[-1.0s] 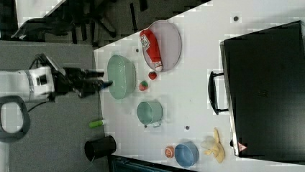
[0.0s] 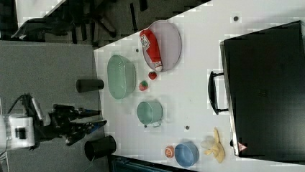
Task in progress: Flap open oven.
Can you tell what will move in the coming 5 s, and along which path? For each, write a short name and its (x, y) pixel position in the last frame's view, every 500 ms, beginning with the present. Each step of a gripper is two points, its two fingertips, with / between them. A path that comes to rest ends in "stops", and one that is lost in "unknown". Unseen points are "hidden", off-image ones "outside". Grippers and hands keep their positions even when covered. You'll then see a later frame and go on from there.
oven door with black handle: (225, 94) (225, 94) (225, 94) (225, 94) (225, 94) (225, 94) (225, 94) (219, 93) (215, 92) stops
black robot gripper: (101, 113)/(107, 122) (127, 106)/(133, 112) (154, 99)/(159, 102) (194, 99)/(199, 101) (205, 97)/(209, 99) (215, 96)/(220, 97) (223, 95)/(227, 96) (212, 93)/(215, 94) (203, 92)/(205, 93) (189, 88)/(190, 90) (170, 83)/(172, 86)

